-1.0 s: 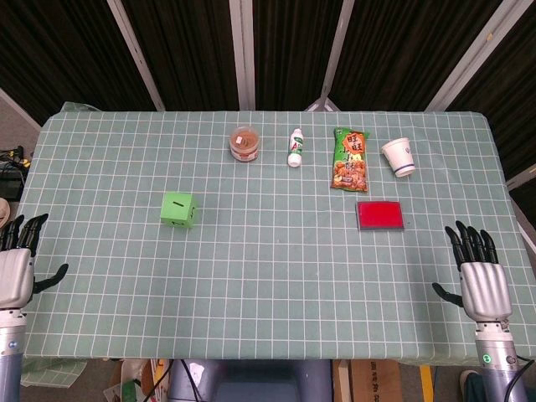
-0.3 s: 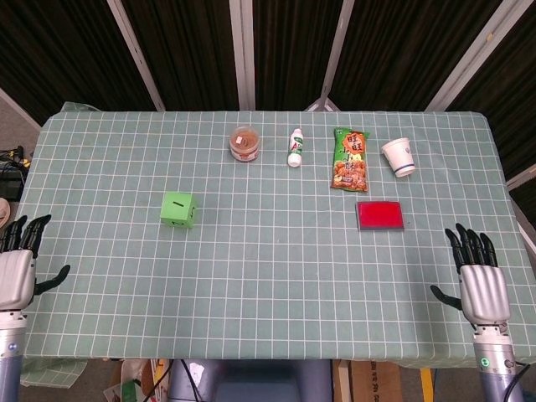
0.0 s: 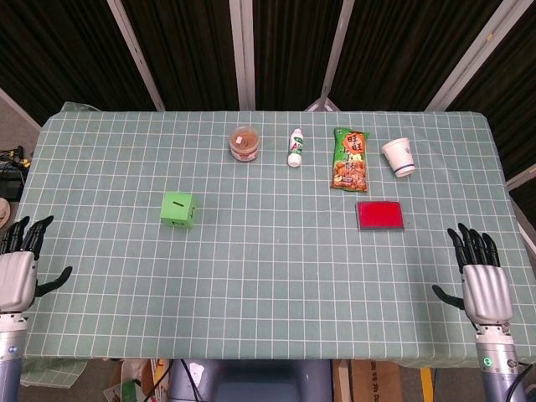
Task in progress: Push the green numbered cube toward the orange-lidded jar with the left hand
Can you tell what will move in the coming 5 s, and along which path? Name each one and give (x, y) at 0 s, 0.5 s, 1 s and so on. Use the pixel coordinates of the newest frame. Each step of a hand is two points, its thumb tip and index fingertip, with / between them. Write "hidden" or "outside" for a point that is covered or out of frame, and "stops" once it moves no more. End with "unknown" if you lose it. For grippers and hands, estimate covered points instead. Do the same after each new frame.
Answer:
green numbered cube: (178, 210) (178, 210) (178, 210) (178, 210) (178, 210) (184, 211) (190, 213) (196, 212) (202, 211) (209, 206) (209, 204)
left hand: (70, 268)/(52, 217) (77, 250)/(70, 204) (94, 230)/(101, 196) (133, 237)/(143, 210) (153, 239)/(159, 211) (160, 243)/(168, 216) (168, 249)/(178, 223) (179, 250)/(191, 224) (193, 250)/(204, 223) (209, 243)/(221, 215) (213, 237)/(224, 210)
right hand: (434, 286)/(449, 229) (438, 286)/(457, 228) (436, 286)/(455, 229) (439, 284)/(459, 228) (440, 283)/(461, 227) (442, 284)/(464, 228) (444, 284)/(468, 228) stops

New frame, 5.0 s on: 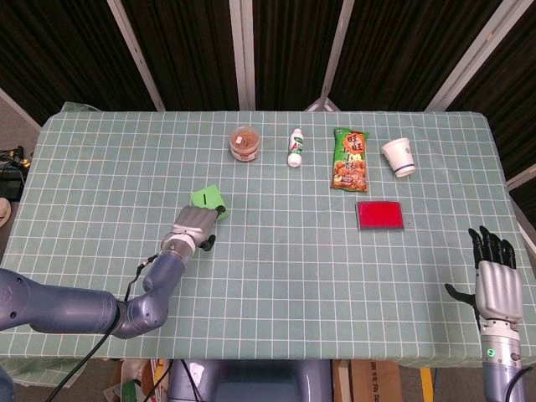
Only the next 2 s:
green numbered cube: (209, 204) (204, 195) (206, 191) stops
left hand: (214, 236)/(224, 209) (205, 225)/(214, 198) (210, 216)/(217, 188) (216, 213)/(222, 183) (209, 220)/(219, 181)

